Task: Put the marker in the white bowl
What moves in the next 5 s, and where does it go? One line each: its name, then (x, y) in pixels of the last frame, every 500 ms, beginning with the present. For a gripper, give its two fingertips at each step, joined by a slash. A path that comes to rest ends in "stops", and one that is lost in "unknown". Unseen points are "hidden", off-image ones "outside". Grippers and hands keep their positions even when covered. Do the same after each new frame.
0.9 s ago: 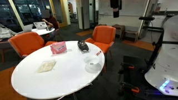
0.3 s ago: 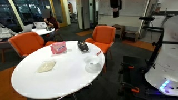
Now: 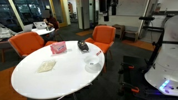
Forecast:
red and white marker: (99, 53) (99, 53) (99, 53) (99, 53) (99, 53) (99, 53) (99, 53) (99, 53) (98, 53) (96, 51) (93, 50)
gripper: (113, 15)/(106, 21) (103, 28)/(94, 30) (102, 36)/(93, 36) (102, 41)/(94, 40) (102, 47)/(95, 45) (103, 50)/(97, 48) (103, 51)/(98, 49) (102, 52)/(97, 51) (100, 52)/(98, 52) (98, 51)/(96, 51) (93, 48)/(92, 48)

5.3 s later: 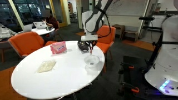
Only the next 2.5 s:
red and white marker: (91, 50) (91, 55) (93, 59) (93, 59) stops
gripper: (92, 49)/(91, 49) (92, 53)/(90, 53) (93, 56)/(92, 57) (95, 55)/(90, 56) (97, 51)/(88, 54) (98, 44)/(90, 48)

